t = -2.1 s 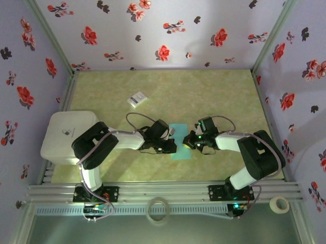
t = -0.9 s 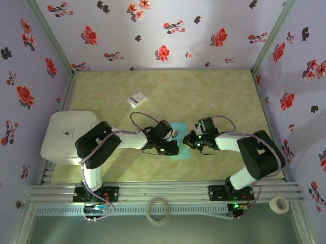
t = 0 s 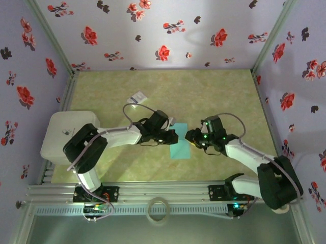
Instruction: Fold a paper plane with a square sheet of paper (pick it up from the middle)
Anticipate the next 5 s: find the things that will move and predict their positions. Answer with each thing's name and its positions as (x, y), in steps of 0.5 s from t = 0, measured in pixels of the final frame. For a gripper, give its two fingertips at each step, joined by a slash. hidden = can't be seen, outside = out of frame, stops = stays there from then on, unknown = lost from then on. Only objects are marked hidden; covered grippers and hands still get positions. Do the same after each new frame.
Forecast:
light blue paper sheet: (179, 141) (179, 141) (179, 141) (179, 141) (179, 140) (179, 140) (179, 140) (179, 139) (180, 135) (185, 130) (192, 130)
robot's left gripper: (178, 141)/(178, 141) (177, 142)/(177, 142) (175, 145)/(175, 145) (175, 145)/(176, 145) (176, 145)/(176, 145) (176, 145)/(176, 145) (175, 145)/(176, 145) (175, 144)/(176, 144) (168, 135)/(171, 135) (141, 126)/(151, 126) (125, 128)/(143, 130)
robot's right gripper: (185, 137)/(189, 140) (188, 146)/(193, 150) (186, 148)/(191, 151) (184, 150)/(189, 154) (180, 142)/(187, 147) (182, 137)/(187, 142) (184, 138)/(187, 141) (184, 139)/(185, 140) (186, 137)/(186, 137) (188, 130)/(189, 130) (193, 128)/(194, 128)

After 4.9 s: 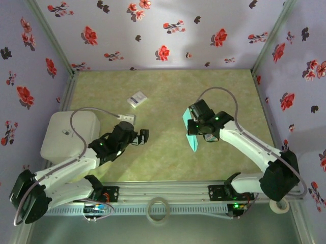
light blue paper sheet: (190, 129) (189, 134) (175, 138) stops
robot's left gripper: (127, 128)/(145, 130) (118, 130)/(136, 130) (114, 132)/(129, 131) (127, 133)/(138, 133) (148, 139)/(156, 138) (154, 139)/(162, 138) (156, 138)/(163, 137) (157, 138)/(164, 136) (161, 142)/(166, 140) (162, 144)/(166, 142) (164, 143)/(167, 141)
robot's right gripper: (193, 128)/(193, 128) (191, 127)/(192, 127) (166, 137)/(169, 136) (176, 131)/(182, 132) (180, 136)/(181, 137) (177, 139)/(177, 140) (176, 141)/(177, 141) (177, 140)/(178, 141) stops

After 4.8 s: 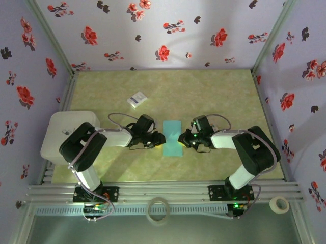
robot's left gripper: (162, 144)/(166, 142) (165, 142)/(167, 141) (164, 141)/(164, 141) (163, 141)/(163, 141) (163, 141)/(163, 141) (163, 141)/(163, 141) (164, 141)/(164, 141) (162, 141)/(164, 140) (155, 136)/(159, 134) (154, 133)/(156, 132) (163, 128)/(163, 128)
robot's right gripper: (179, 141)/(179, 142) (179, 141)/(179, 142) (177, 137)/(181, 140) (171, 148)/(178, 144) (164, 159)/(170, 149) (165, 153)/(169, 147) (168, 151)/(169, 148) (168, 149)/(168, 149) (170, 147)/(170, 147) (166, 152)/(166, 152) (166, 152)/(166, 152)

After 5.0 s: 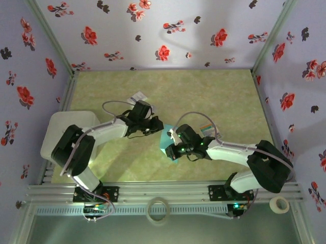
robot's left gripper: (163, 128)/(163, 128) (168, 132)/(168, 132) (167, 135)/(167, 135) (167, 135)/(167, 135) (167, 135)/(167, 135) (167, 135)/(167, 135) (167, 135)/(167, 135) (167, 135)/(167, 135) (167, 135)/(167, 135) (164, 129)/(166, 128) (159, 131)/(161, 131)
robot's right gripper: (166, 152)/(166, 152) (167, 152)/(167, 152) (170, 150)/(170, 150) (174, 150)/(174, 150) stops

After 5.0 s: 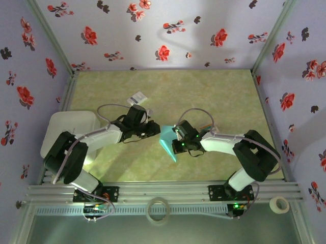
robot's left gripper: (159, 131)/(161, 131) (158, 131)/(159, 130) (161, 133)/(161, 132) (168, 141)/(168, 141) (169, 143)/(169, 143) (169, 144)/(169, 144) (168, 146)/(168, 146) stops
robot's right gripper: (175, 148)/(175, 148) (174, 147)/(175, 147) (174, 147)/(175, 147) (174, 147)/(175, 147) (174, 147)/(175, 147) (174, 147)/(175, 147) (174, 147)/(175, 147) (173, 146)/(178, 146) (170, 148)/(171, 148) (166, 153)/(166, 153) (169, 156)/(170, 156)

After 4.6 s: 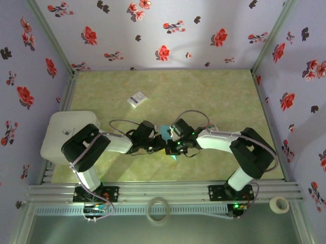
robot's left gripper: (167, 147)/(167, 147) (167, 147)/(167, 147) (167, 147)/(167, 147) (167, 147)/(167, 147) (167, 147)/(167, 147) (167, 143)/(168, 143) (168, 147)/(168, 147) (163, 144)/(163, 144) (155, 137)/(155, 137) (164, 141)/(164, 140) (165, 143)/(165, 143)
robot's right gripper: (166, 153)/(167, 153) (169, 156)/(170, 156) (172, 160)/(172, 160) (176, 161)/(176, 161) (169, 150)/(169, 151) (171, 154)/(171, 154) stops

